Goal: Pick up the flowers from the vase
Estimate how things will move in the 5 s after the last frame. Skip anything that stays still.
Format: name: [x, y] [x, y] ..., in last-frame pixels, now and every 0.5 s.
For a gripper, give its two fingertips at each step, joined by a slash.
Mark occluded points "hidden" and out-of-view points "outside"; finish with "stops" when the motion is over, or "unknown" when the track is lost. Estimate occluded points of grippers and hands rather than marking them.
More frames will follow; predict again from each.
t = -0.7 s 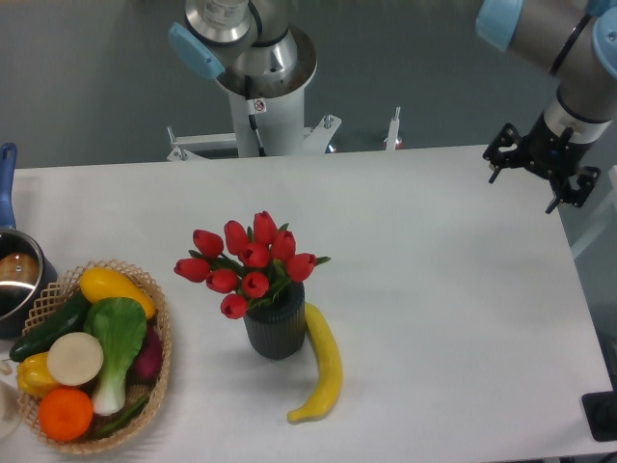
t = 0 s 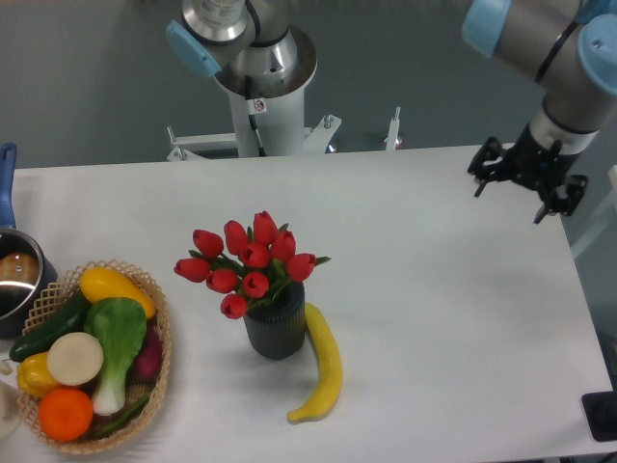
red tulip bouquet: [253, 270] [253, 270] [253, 270] [252, 271] [252, 271] [246, 279] [250, 268] [248, 251] [260, 226] [271, 198] [320, 178]
gripper: [538, 216]/[483, 192] [460, 248]/[401, 231] [375, 237]/[320, 215] [321, 271]/[273, 239] [297, 282]/[250, 244] [279, 287]/[264, 275] [283, 278]/[283, 278] [273, 255]/[273, 255] [287, 229]/[287, 229] [294, 206]/[294, 206] [293, 187]/[293, 187]

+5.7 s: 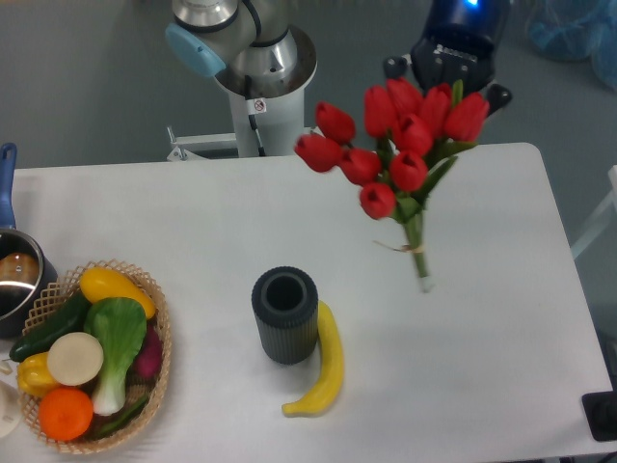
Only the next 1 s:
red tulip bouquet: [398, 156] [436, 192] [441, 234]
gripper: [426, 164]/[426, 164] [475, 180]/[475, 180] [464, 206]/[464, 206]

